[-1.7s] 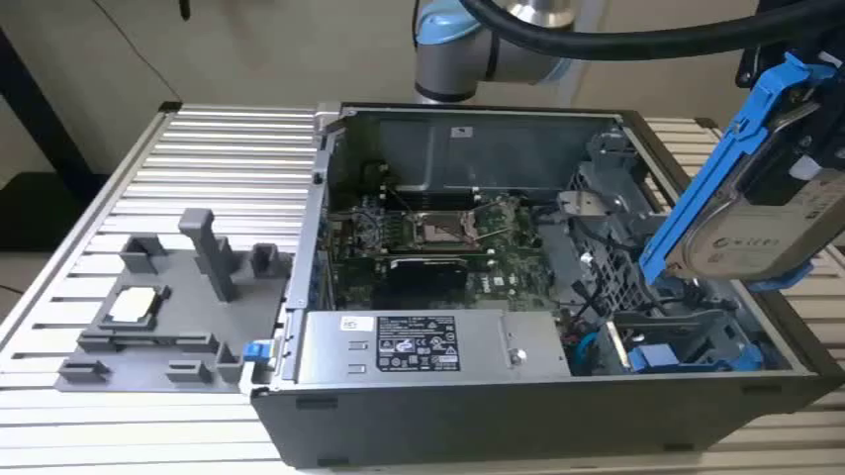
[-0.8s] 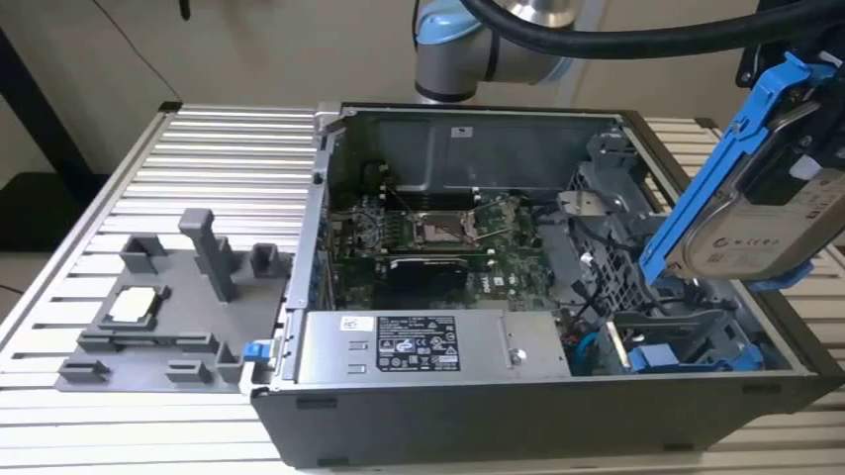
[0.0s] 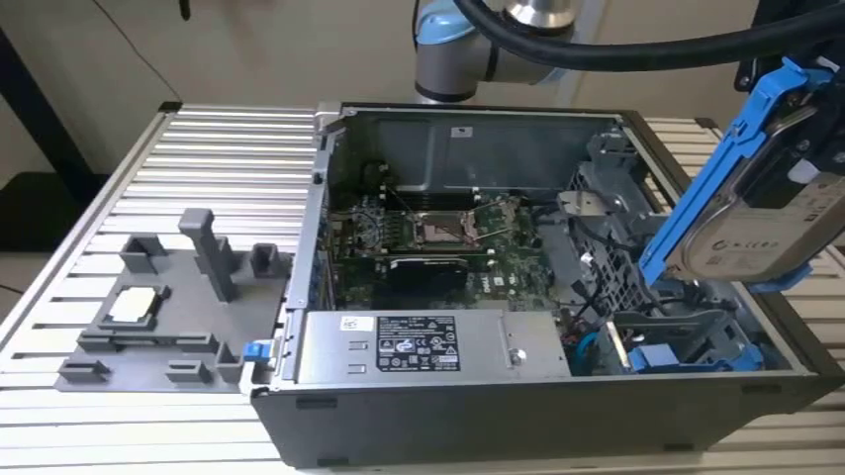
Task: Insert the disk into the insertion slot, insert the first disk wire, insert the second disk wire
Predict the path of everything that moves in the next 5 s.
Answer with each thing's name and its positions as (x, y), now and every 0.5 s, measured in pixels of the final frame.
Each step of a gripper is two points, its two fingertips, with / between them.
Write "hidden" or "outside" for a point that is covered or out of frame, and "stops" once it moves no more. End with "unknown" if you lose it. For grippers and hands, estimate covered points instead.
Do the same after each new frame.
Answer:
hard disk in blue caddy: (774, 191) (769, 200) (764, 209) (758, 219) (752, 229) (747, 238) (741, 247) (735, 255) (729, 263) (725, 269) (722, 274)
gripper: (737, 179)/(760, 203) (732, 188)/(754, 212) (730, 196)/(751, 220) (726, 205)/(746, 229) (721, 214)/(741, 239) (716, 223)/(735, 248) (710, 232)/(729, 256) (704, 241)/(722, 265) (699, 248)/(716, 272) (698, 254)/(715, 278) (695, 261)/(711, 285)

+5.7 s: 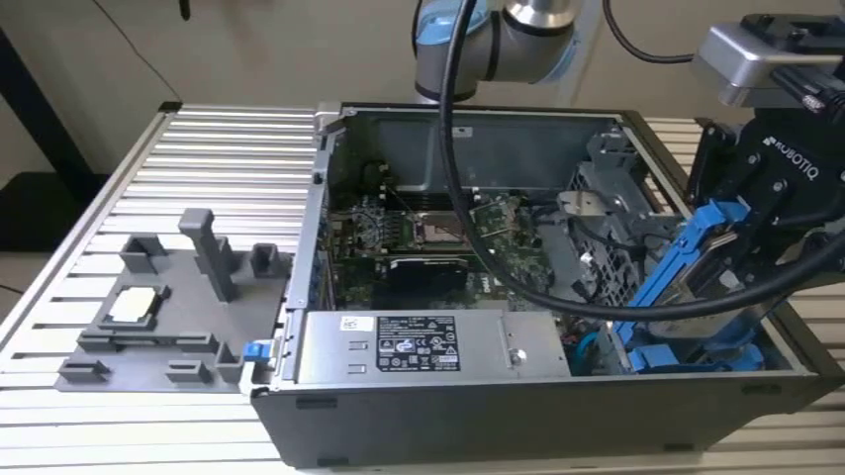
hard disk in blue caddy: (718, 281) (715, 283) (711, 285) (708, 286) (706, 288) (691, 314) (667, 347) stops
gripper: (689, 266)/(704, 290) (683, 266)/(698, 290) (678, 266)/(692, 289) (673, 270)/(686, 293) (672, 271)/(685, 294) (671, 271)/(685, 295) (669, 264)/(690, 301) (669, 262)/(691, 299) (675, 256)/(698, 292) (687, 254)/(711, 290) (700, 251)/(725, 287)

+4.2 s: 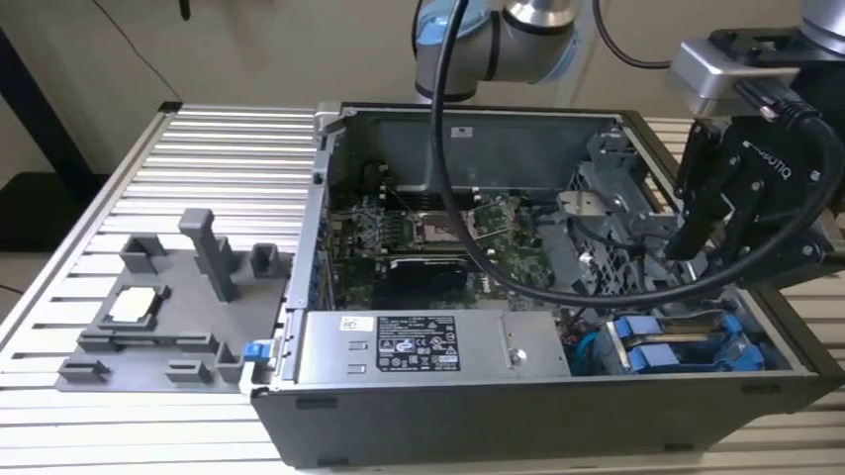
gripper: (678, 255)/(702, 291) (693, 253)/(717, 289) (705, 250)/(730, 285) (713, 248)/(740, 283) (715, 246)/(744, 281) (711, 241)/(740, 275) (710, 241)/(739, 274) (710, 241)/(740, 274) (711, 242)/(739, 273) (720, 253)/(728, 262) (720, 254)/(728, 262)

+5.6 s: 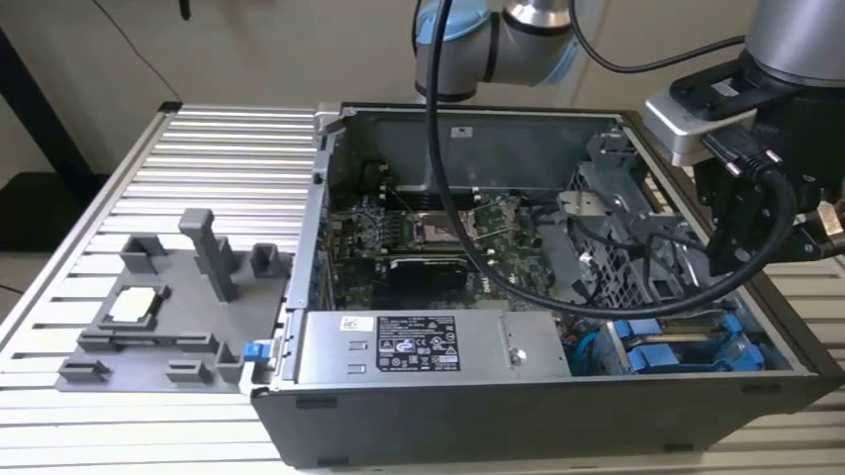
gripper: (720, 254)/(728, 262) (722, 259)/(730, 267) (727, 267)/(735, 275) (734, 276)/(742, 285) (739, 285)/(748, 294) (739, 288)/(747, 297) (733, 280)/(740, 289) (725, 269)/(732, 278) (719, 270)/(726, 279) (713, 273)/(719, 282) (713, 275)/(719, 284)

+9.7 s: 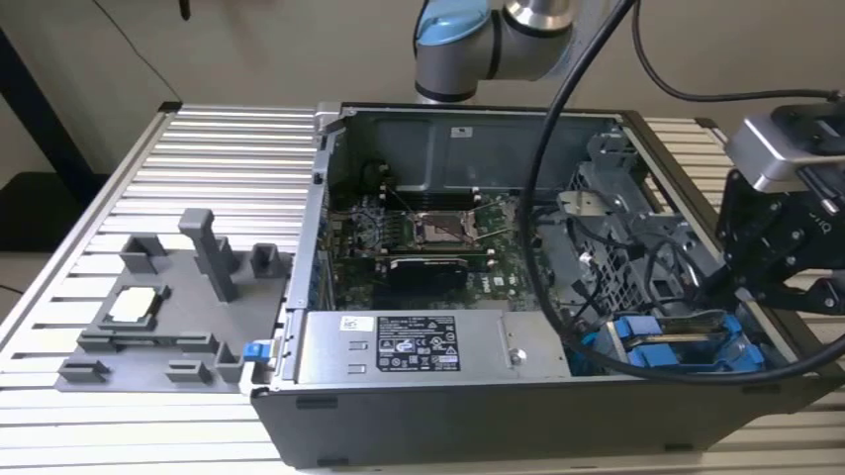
gripper: (715, 288)/(721, 298) (714, 291)/(720, 300) (712, 293)/(717, 303) (710, 295)/(715, 305) (708, 298)/(713, 307) (707, 300)/(712, 309) (706, 301)/(711, 311) (705, 302)/(710, 311) (705, 302)/(710, 311) stops

